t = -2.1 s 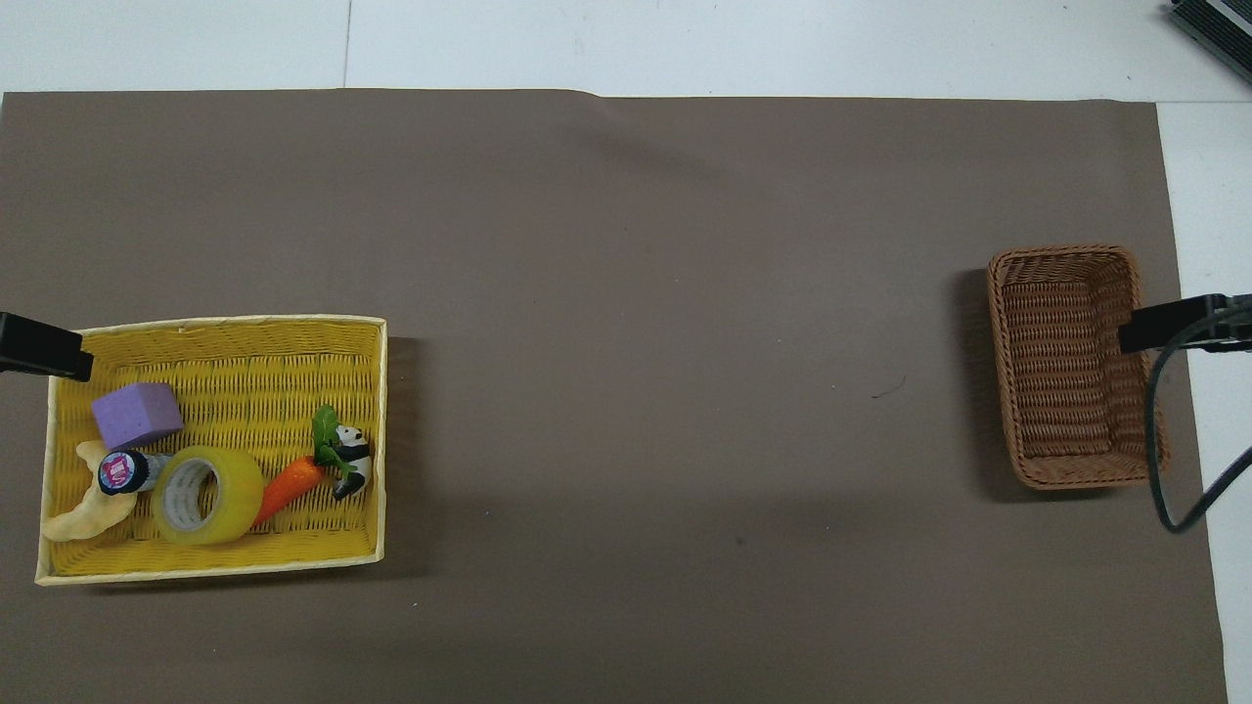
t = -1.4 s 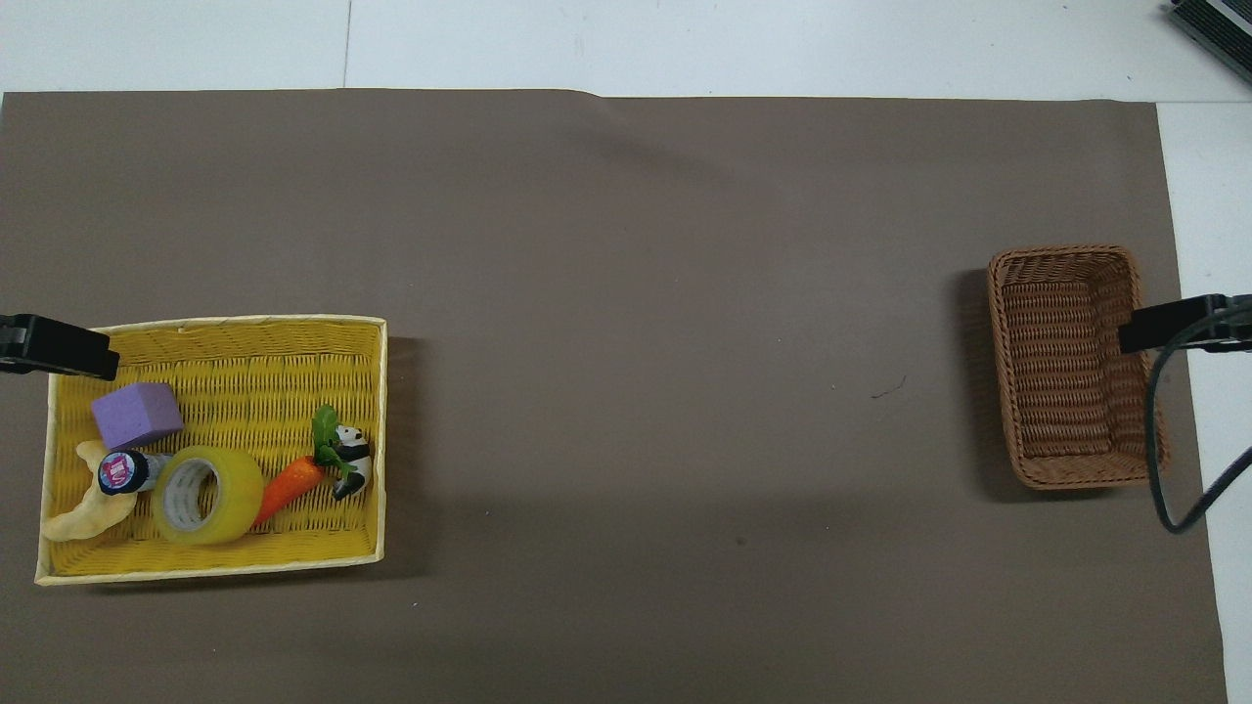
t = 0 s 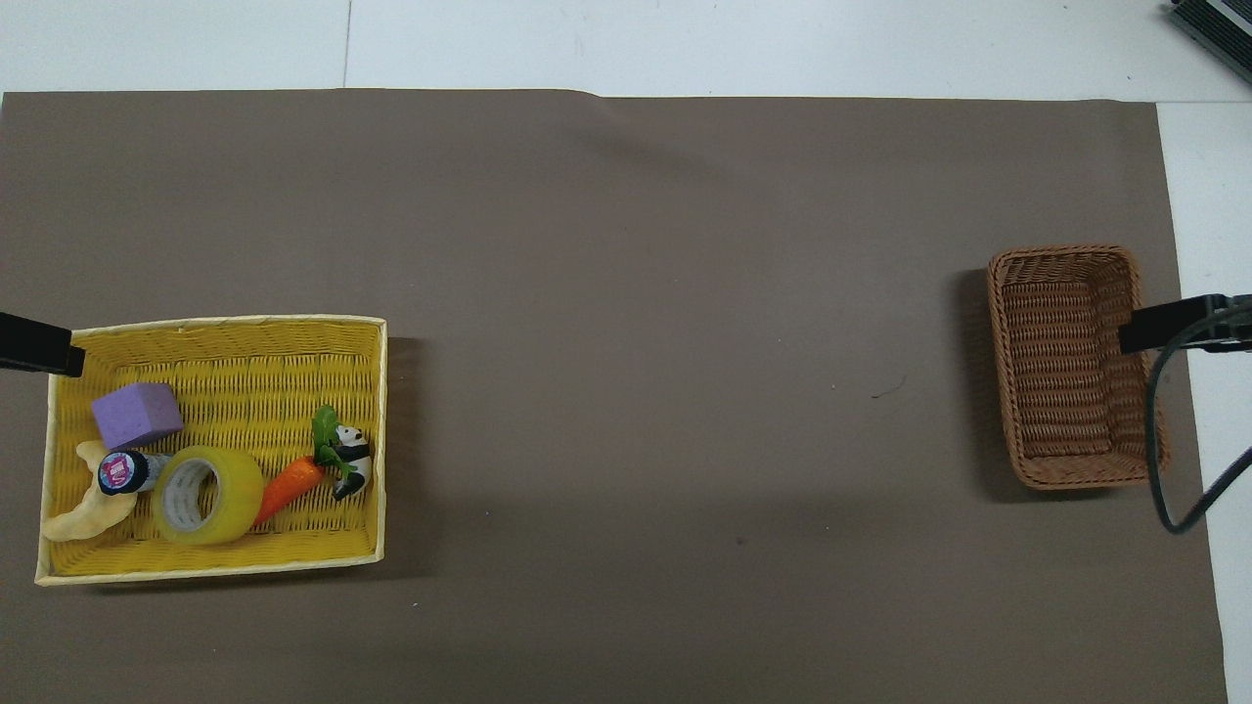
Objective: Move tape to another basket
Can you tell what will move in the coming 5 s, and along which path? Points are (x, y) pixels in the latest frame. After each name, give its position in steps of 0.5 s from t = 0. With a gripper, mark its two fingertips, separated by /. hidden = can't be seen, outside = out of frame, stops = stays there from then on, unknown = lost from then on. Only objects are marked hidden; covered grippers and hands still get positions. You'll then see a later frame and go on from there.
yellow tape roll: (207, 495) (207, 495) (207, 495) (207, 495) (210, 499) (205, 501) (189, 468) (219, 418) (287, 370) (463, 370) (593, 407)
robot's left gripper: (70, 361)/outside (98, 406)/outside (101, 463)/(6, 481) (157, 494)/(85, 515) (188, 509)/(148, 522) (178, 510)/(157, 516) (141, 471)/(121, 476) (133, 406)/(110, 409) (226, 365)/(202, 369) (435, 365)/(412, 371) (552, 407)/(530, 409)
robot's right gripper: (1245, 337)/(1128, 338) (1245, 337)/(1128, 338) (1245, 337)/(1128, 338) (1245, 337)/(1128, 338) (1245, 337)/(1128, 338) (1245, 337)/(1128, 338) (1245, 337)/(1128, 338) (1245, 337)/(1128, 338) (1246, 347)/(1130, 348) outside/(1150, 370) (1066, 340)/(978, 344)

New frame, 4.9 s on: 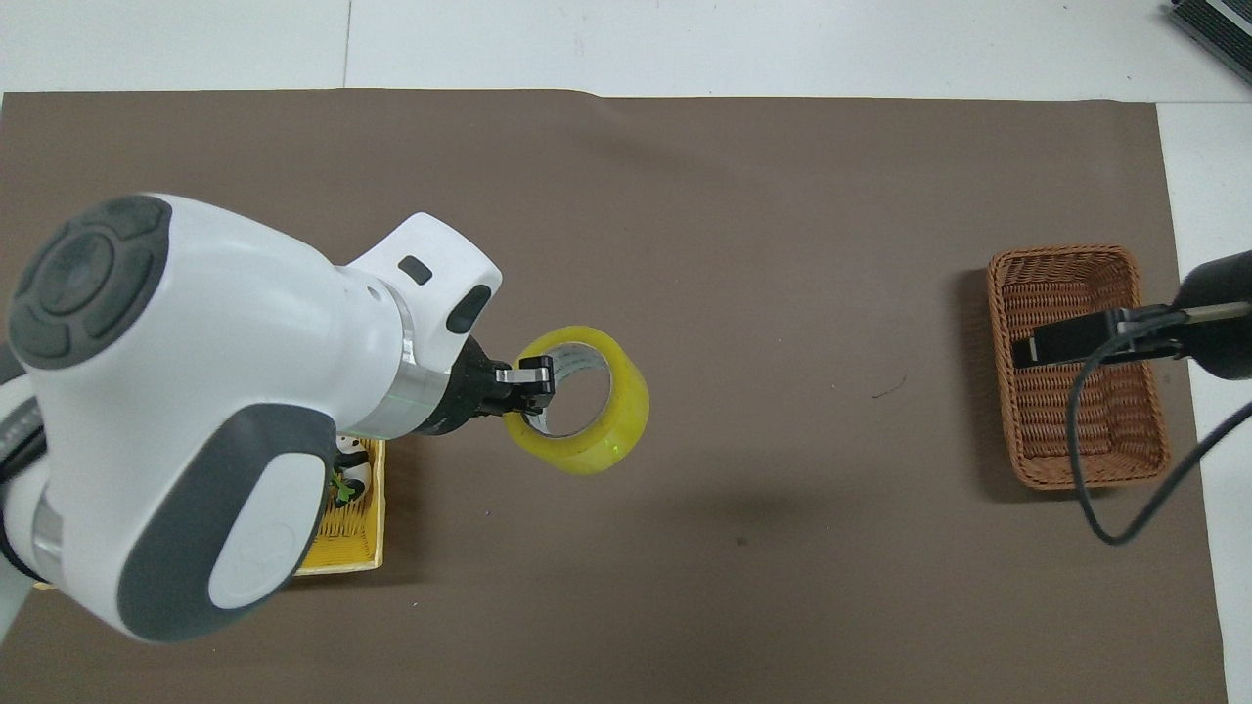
yellow tape roll: (577, 399) (651, 436) (667, 438) (719, 412) (752, 389) (790, 406) (803, 416) (812, 421) (863, 408) (1112, 394) (1085, 356)
robot's left gripper: (532, 398)/(510, 402) (609, 433)/(586, 433) (631, 433)/(609, 432) (682, 407)/(660, 411) (713, 393)/(691, 398) (744, 382)/(692, 397) (592, 347)/(504, 391) (320, 333)/(222, 355) (122, 370)/(2, 378) (87, 382)/outside (88, 384)/outside
robot's right gripper: (1114, 350)/(1023, 354) (903, 349)/(826, 334) (801, 395)/(733, 367) (793, 413)/(732, 381) (789, 419)/(751, 401) (811, 429)/(801, 425) (812, 432)/(812, 432) (823, 434)/(823, 434) (1015, 411)/(1015, 411) (1137, 401)/(1137, 401) (1089, 362)/(1089, 362)

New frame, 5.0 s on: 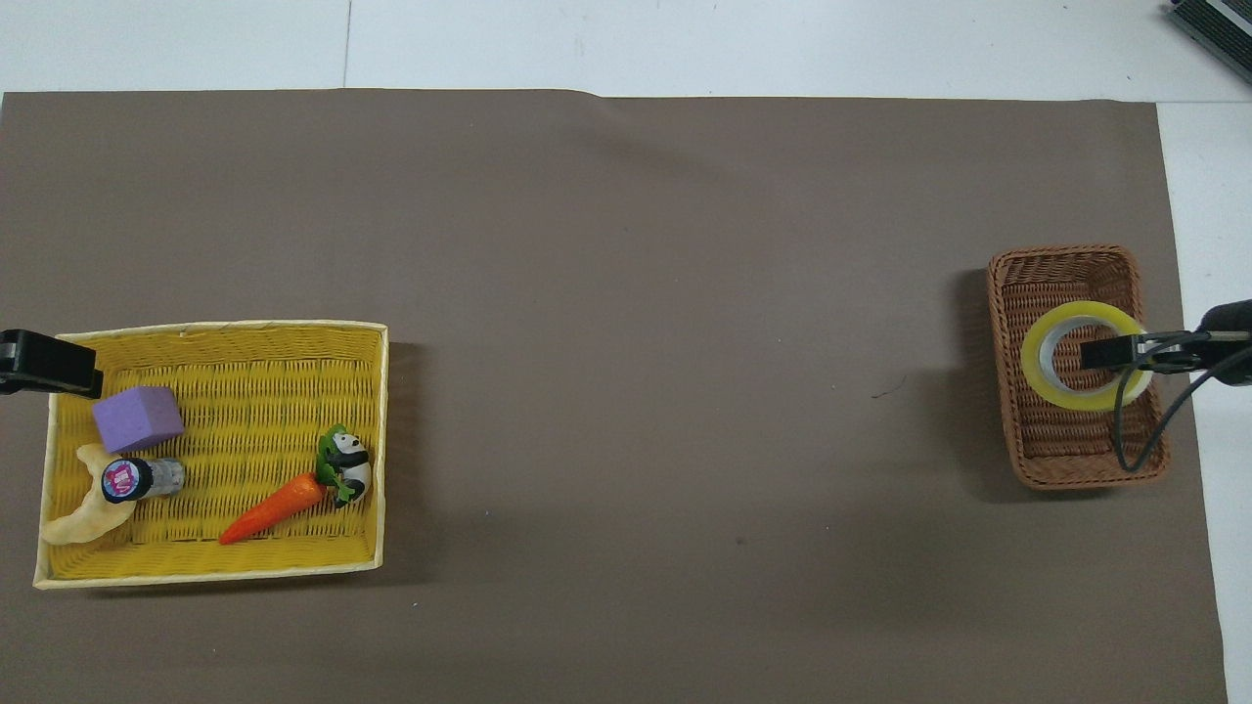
yellow tape roll: (1086, 356) (1081, 356) (1080, 353) (1054, 343) (1068, 346) (1083, 346) stops
robot's right gripper: (1088, 362)/(1088, 362) (1102, 365)/(1102, 365) (1099, 355)/(1099, 355) (1070, 348)/(1059, 348) (1127, 326)/(1068, 329) (1247, 307)/(1161, 320) (1150, 343)/(1057, 342) (1115, 345)/(1013, 331) (1185, 357)/(1070, 342) (1211, 362)/(1093, 356) (1210, 372)/(1092, 365)

